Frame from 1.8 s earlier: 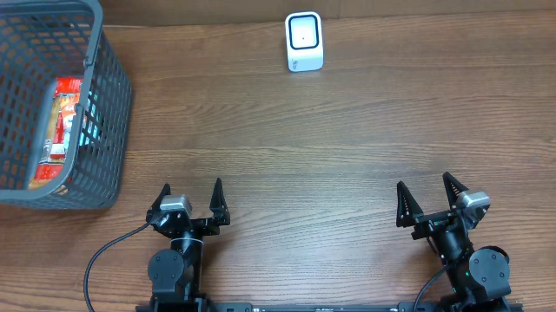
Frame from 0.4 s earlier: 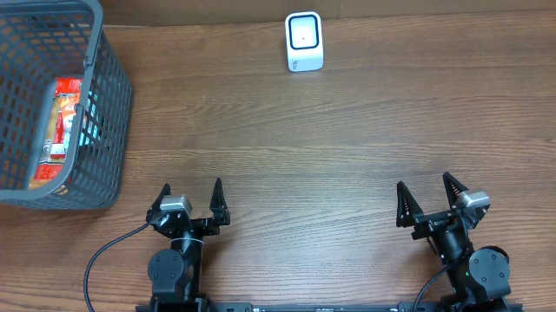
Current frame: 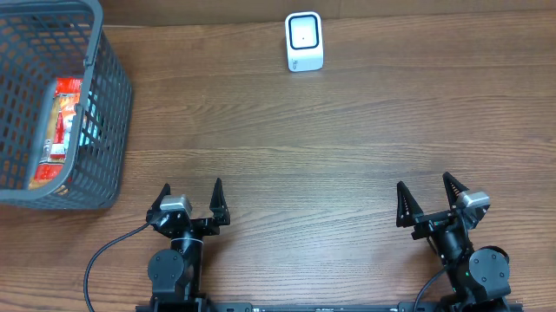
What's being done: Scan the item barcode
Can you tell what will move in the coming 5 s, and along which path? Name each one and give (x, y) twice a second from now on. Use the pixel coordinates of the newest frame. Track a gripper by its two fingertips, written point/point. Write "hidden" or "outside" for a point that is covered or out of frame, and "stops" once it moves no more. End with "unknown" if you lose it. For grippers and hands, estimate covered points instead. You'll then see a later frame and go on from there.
robot's left gripper: (171, 185)/(215, 182) (171, 185)/(215, 182) (171, 185)/(215, 182) (171, 185)/(215, 182) (175, 185)/(219, 184) (157, 205)/(209, 205) (149, 154)/(205, 152) (56, 82)/(118, 65) outside/(35, 90) (18, 120)/(66, 103) (44, 123)/(85, 109)

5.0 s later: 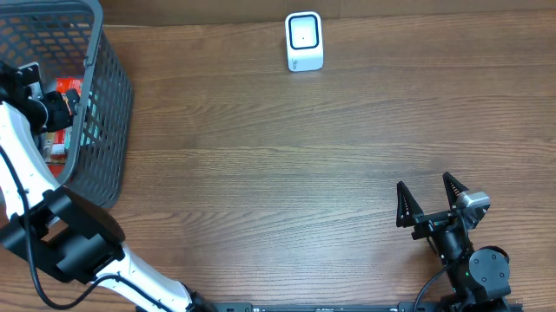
teal snack packet: (81, 127) (81, 127) (81, 127) (77, 115) (87, 93) (101, 68) (168, 56) (291, 91) (331, 131) (338, 145) (341, 153)
small orange tissue pack: (72, 111) (72, 111) (72, 111) (71, 105) (79, 83) (89, 57) (157, 46) hidden hidden hidden hidden
robot's left gripper: (44, 123)/(85, 109) (62, 129)/(99, 115) (75, 135)/(107, 123) (79, 130)/(99, 123) (34, 92)/(56, 82) (6, 59)/(35, 45) (160, 66)/(191, 63) (283, 101)/(310, 100) (322, 149)/(345, 149) (325, 162)/(347, 162) (325, 166)/(357, 167)

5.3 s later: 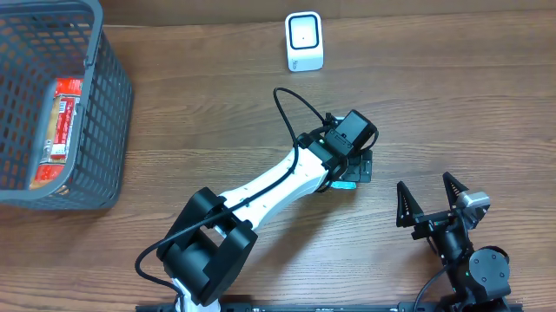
robot's left gripper: (321, 165)/(363, 168) (323, 137)/(368, 144) (224, 76)/(276, 79) (37, 74)/(95, 56) outside/(5, 88) outside/(25, 105) (12, 130)/(57, 119) (41, 140)/(81, 132) (51, 145)/(86, 137) (53, 147)/(89, 135) (56, 141)/(85, 131)

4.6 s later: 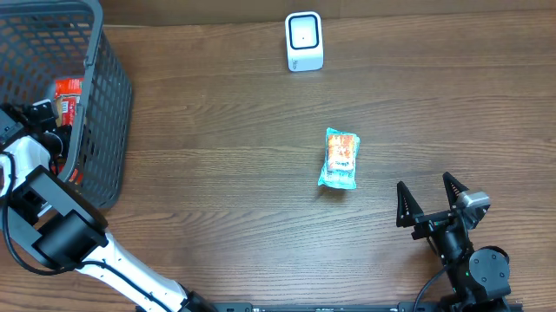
long spaghetti pack with orange ends: (65, 134) (64, 131) (41, 102) (20, 69) (109, 83) (230, 133) (274, 161) (283, 167) stops
thin red stick sachet: (64, 127) (58, 123) (31, 93) (7, 59) (92, 67) (222, 119) (272, 149) (283, 156) stops
robot's left gripper: (52, 146)/(88, 134) (62, 137)/(76, 133) (57, 130)/(67, 128) outside/(4, 59) (123, 77)/(131, 76) (237, 139)/(243, 139) (277, 159)/(282, 159) (270, 162)/(295, 158) (266, 147)/(296, 145) (173, 147)/(207, 135) (145, 153)/(185, 138)

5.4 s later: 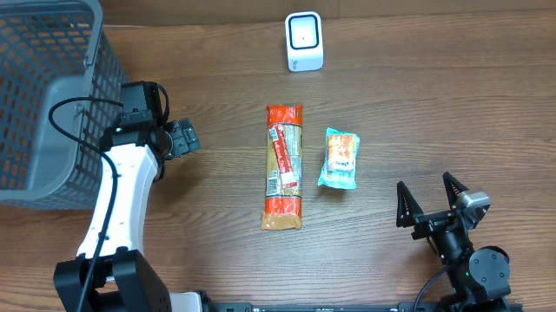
small orange tissue pack: (341, 152) (341, 152) (341, 152) (341, 152) (341, 152) (341, 152) (341, 152) (341, 152) (340, 153) (346, 154) (358, 153)
robot's right gripper: (402, 184)/(444, 175) (402, 184)/(445, 175) (401, 188)/(444, 179) (430, 174)/(484, 164) (382, 150)/(413, 146) (364, 154)/(378, 153) (348, 158)/(361, 157) (347, 152)/(357, 151) (350, 154)/(350, 154) (349, 153)/(349, 153) (376, 146)/(376, 146)

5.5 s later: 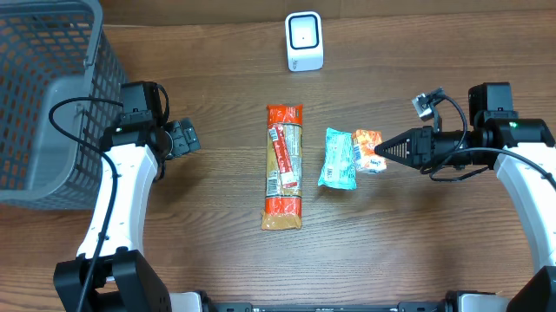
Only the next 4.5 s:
small orange tissue pack: (369, 152) (361, 151) (357, 158) (362, 167) (366, 156) (384, 123) (354, 49) (325, 29) hidden hidden
robot's right gripper: (377, 151)/(377, 151) (368, 152)/(368, 152) (366, 160)/(366, 160) (371, 167)/(371, 167) (374, 157)/(374, 157) (402, 125)/(402, 125) (359, 42)/(359, 42) (330, 33)/(330, 33) (317, 21)/(317, 21) (313, 19)/(313, 19)

